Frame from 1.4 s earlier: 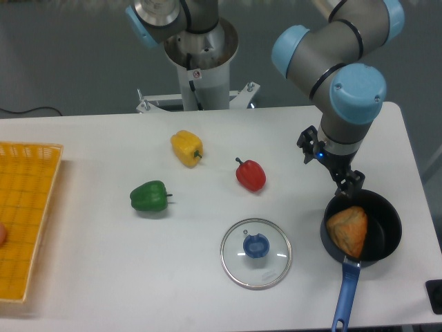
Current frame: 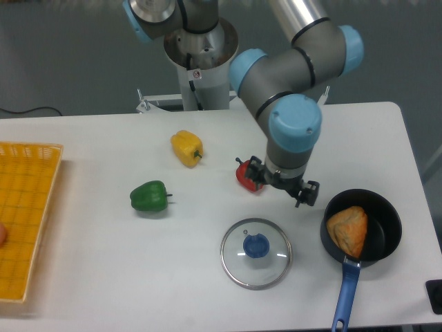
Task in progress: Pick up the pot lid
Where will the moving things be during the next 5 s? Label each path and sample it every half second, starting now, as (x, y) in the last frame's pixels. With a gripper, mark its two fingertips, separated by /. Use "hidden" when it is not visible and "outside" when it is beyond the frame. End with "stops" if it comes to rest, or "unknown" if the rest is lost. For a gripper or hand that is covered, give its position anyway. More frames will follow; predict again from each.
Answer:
gripper: (298, 203)/(260, 187) (277, 211)/(239, 202) (275, 223)/(236, 220) (276, 232)/(238, 232) (272, 237)/(234, 240) (274, 238)/(236, 240) (276, 242)/(238, 245) (276, 244)/(239, 249) (274, 244)/(238, 249) (275, 245)/(241, 250) (272, 246)/(243, 251)

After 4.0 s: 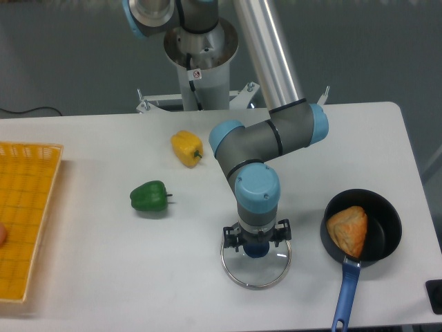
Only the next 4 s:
glass pot lid with blue knob: (256, 253) (256, 253) (256, 253) (256, 253) (256, 252) (255, 250) (250, 243) (249, 236) (249, 232)
gripper: (274, 244)/(238, 249) (275, 245)/(241, 250) (272, 246)/(243, 251) (271, 247)/(243, 251) (269, 247)/(244, 251) (270, 245)/(245, 249) (261, 234)/(236, 237) (263, 226)/(237, 230) (263, 224)/(238, 227)

